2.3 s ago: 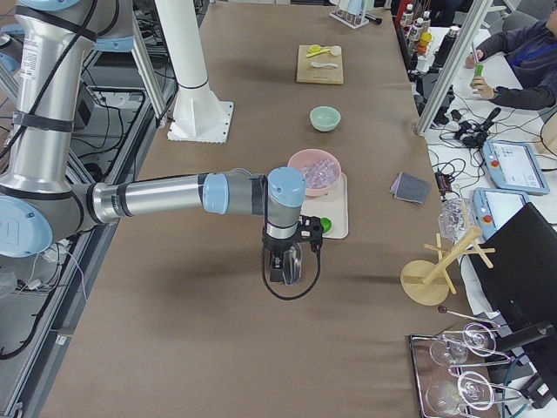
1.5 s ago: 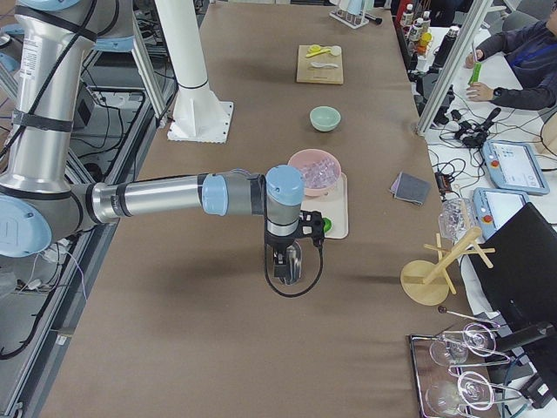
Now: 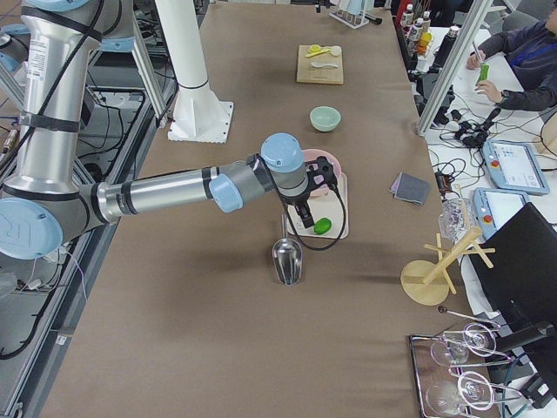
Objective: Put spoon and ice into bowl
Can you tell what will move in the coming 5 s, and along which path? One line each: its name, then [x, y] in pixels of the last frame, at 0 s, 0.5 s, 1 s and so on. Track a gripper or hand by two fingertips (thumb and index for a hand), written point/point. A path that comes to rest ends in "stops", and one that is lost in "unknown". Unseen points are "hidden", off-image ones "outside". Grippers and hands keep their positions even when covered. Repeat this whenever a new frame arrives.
hand on the right: [481, 82]/[475, 87] [492, 80]/[485, 85] [494, 82]/[487, 87] [497, 84]/[489, 90] [499, 86]/[491, 92] [499, 84]/[492, 90] [500, 82]/[494, 87] stops
robot's left gripper: [327, 7]/[318, 11] [326, 27]/[320, 32] [329, 43]/[326, 51] [333, 51]/[331, 60] [332, 57]/[330, 65] [331, 61]/[330, 65] [331, 62]/[330, 64] [333, 61]/[334, 63] [334, 71]/[335, 72] [332, 85]/[334, 85] [328, 99]/[329, 99]
robot's right gripper: [296, 195]/[307, 220] [302, 169]/[308, 193] [309, 170]/[312, 190] [314, 164]/[315, 182] [314, 164]/[315, 180] [314, 163]/[315, 180] [314, 162]/[315, 179] [316, 161]/[318, 177] [327, 155]/[328, 171] [338, 157]/[338, 174] [342, 159]/[341, 175]

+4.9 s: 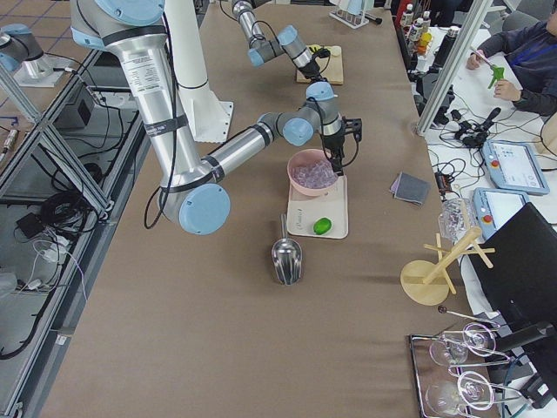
clear ice cube: [329, 180] [329, 180] [329, 180] [329, 180] [329, 180] [329, 180] [329, 180] [329, 180] [328, 178] [325, 173] [323, 158]
robot's left gripper: [329, 96]/[330, 96] [327, 103]/[329, 104] [318, 98]/[324, 101] [316, 81]/[319, 85] [317, 78]/[319, 82] [317, 78]/[319, 83] [317, 78]/[320, 83] [317, 79]/[319, 83] [317, 79]/[319, 83] [317, 79]/[319, 84] [321, 72]/[322, 78]
robot's right gripper: [342, 158]/[341, 175] [343, 161]/[341, 177] [342, 163]/[339, 178] [339, 169]/[336, 179] [335, 174]/[333, 182] [334, 171]/[332, 180] [332, 174]/[330, 182] [331, 174]/[329, 181] [331, 175]/[328, 181] [327, 171]/[326, 175] [328, 158]/[327, 161]

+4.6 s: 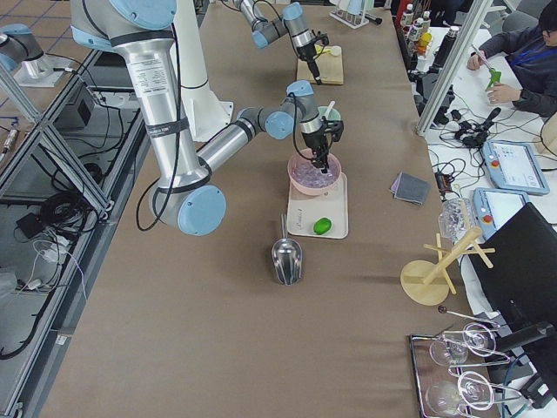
clear ice cube: [325, 172] [323, 154] [321, 136] [320, 121] stops
hand on the left: [480, 62]/[473, 70] [480, 62]/[474, 70] [480, 61]/[474, 70] [478, 60]/[474, 70] [473, 57]/[471, 69] [469, 56]/[471, 70] [468, 57]/[471, 70] stops
robot's left gripper: [317, 79]/[319, 83] [324, 67]/[324, 74] [336, 35]/[332, 45] [333, 12]/[331, 17] [329, 3]/[327, 9] [328, 2]/[325, 9] [323, 2]/[321, 9] outside/[316, 4] outside outside outside
robot's right gripper: [326, 169]/[325, 173] [329, 152]/[328, 155] [327, 130]/[327, 133] [320, 118]/[320, 121] [322, 111]/[321, 114] [321, 108]/[319, 115] [323, 99]/[319, 114] [334, 116]/[333, 133] [337, 170]/[343, 190] [307, 225]/[312, 252] [270, 255]/[269, 284]

